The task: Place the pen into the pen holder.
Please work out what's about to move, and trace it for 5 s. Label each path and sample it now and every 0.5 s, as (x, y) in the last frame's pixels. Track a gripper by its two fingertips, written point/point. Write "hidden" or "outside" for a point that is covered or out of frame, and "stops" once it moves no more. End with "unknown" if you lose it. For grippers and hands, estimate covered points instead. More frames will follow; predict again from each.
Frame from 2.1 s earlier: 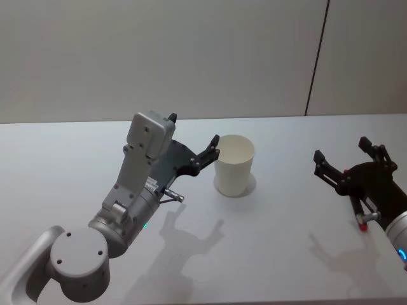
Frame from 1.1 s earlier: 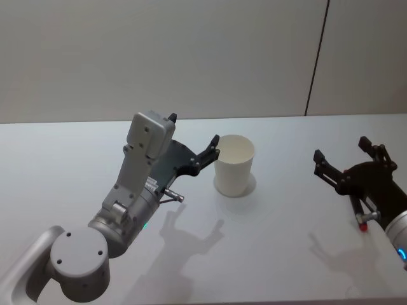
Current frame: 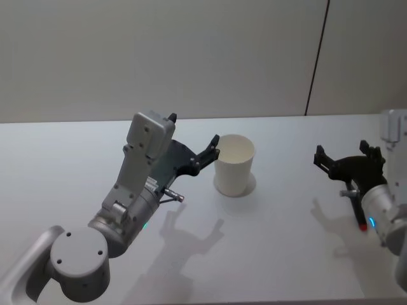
black marker with red ends: (355, 200) (355, 200) (355, 200) (355, 200) (351, 200) (349, 200) (344, 187) (340, 163) (330, 136) (305, 111) (269, 96)
robot's right gripper: (319, 151)/(360, 145) (322, 162)/(361, 160) (324, 173)/(362, 173) (326, 181)/(358, 182) (333, 183)/(350, 184) (335, 184)/(344, 184) (332, 172)/(339, 172) (329, 142)/(336, 141) (320, 110)/(327, 109) (294, 86)/(302, 83) (252, 71)/(259, 68)

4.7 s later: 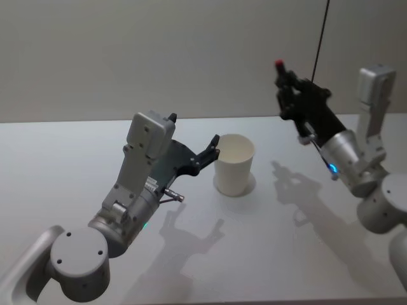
black marker with red ends: (292, 102) (257, 96) (237, 100) (231, 106) (230, 109) (231, 109) (230, 110) (228, 110) (228, 107) (228, 101) (229, 136)
robot's right gripper: (278, 78)/(285, 75) (240, 70)/(246, 67) (219, 78)/(226, 75) (213, 88)/(220, 84) (213, 90)/(220, 86) (215, 89)/(222, 85) (214, 91)/(220, 86) (211, 92)/(217, 88) (212, 86)/(218, 82) (211, 81)/(218, 76) (210, 79)/(220, 73)

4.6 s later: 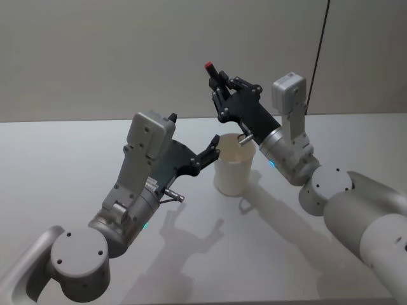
black marker with red ends: (228, 100) (229, 145) (234, 153) (239, 153) stops
robot's right gripper: (211, 80)/(218, 76) (209, 80)/(222, 71) (205, 79)/(235, 61) (207, 75)/(241, 54) (221, 61)/(257, 46) (240, 46)/(277, 36) (243, 43)/(281, 35) (242, 41)/(280, 33) (259, 50)/(299, 44) (286, 74)/(327, 70) (309, 100)/(351, 95)

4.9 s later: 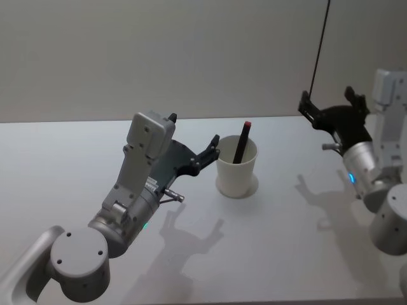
robot's left gripper: (173, 118)/(213, 139) (173, 118)/(213, 139) (172, 118)/(213, 139) (161, 125)/(202, 141) (148, 138)/(186, 149) (138, 153)/(174, 161) (129, 168)/(163, 174) (120, 179)/(155, 184) (123, 187)/(151, 191) (130, 191)/(146, 193) (131, 194)/(143, 196)
robot's right gripper: (305, 96)/(346, 91) (320, 111)/(361, 106) (324, 117)/(366, 112) stops

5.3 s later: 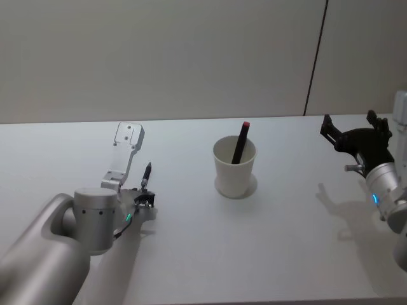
black pen with silver tip: (144, 187) (149, 180) (148, 154) (153, 126) (172, 100) (194, 87) (216, 87) (236, 96) (245, 103) (248, 106) (248, 107)
robot's left gripper: (134, 195)/(141, 196) (139, 187)/(146, 187) (139, 162)/(146, 164) (143, 135)/(151, 137) (157, 112)/(165, 116) (179, 99)/(186, 104) (200, 96)/(207, 103) (220, 103)/(225, 111) (227, 109)/(232, 118) (229, 111)/(233, 120) (229, 112)/(234, 121)
robot's right gripper: (326, 119)/(368, 114) (326, 119)/(368, 114) (326, 119)/(368, 114) (326, 119)/(368, 114) (326, 119)/(368, 114) (326, 119)/(368, 114) (326, 119)/(368, 114) (324, 118)/(366, 113) (311, 117)/(351, 109) (296, 121)/(333, 107) (285, 130)/(316, 109)

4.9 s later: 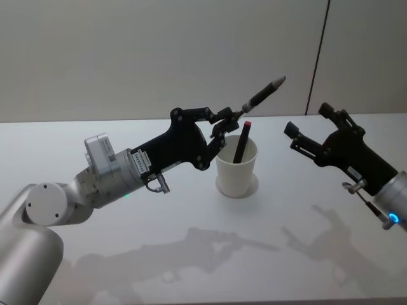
black pen with silver tip: (248, 107) (248, 107) (248, 107) (248, 107) (248, 107) (248, 106) (249, 105) (249, 103) (250, 100) (258, 95) (271, 90)
robot's left gripper: (229, 112)/(234, 121) (229, 112)/(234, 121) (229, 112)/(234, 121) (229, 112)/(234, 121) (229, 112)/(234, 121) (229, 112)/(234, 121) (229, 112)/(234, 121) (227, 103)/(240, 128) (222, 92)/(245, 139) stops
robot's right gripper: (287, 127)/(320, 109) (280, 134)/(306, 108) (275, 127)/(300, 101) (262, 114)/(290, 92) (250, 102)/(280, 82) (246, 90)/(265, 80) (252, 85)/(256, 83) (252, 81)/(257, 79) (253, 79)/(257, 76) (259, 75)/(265, 72) (272, 70)/(278, 68)

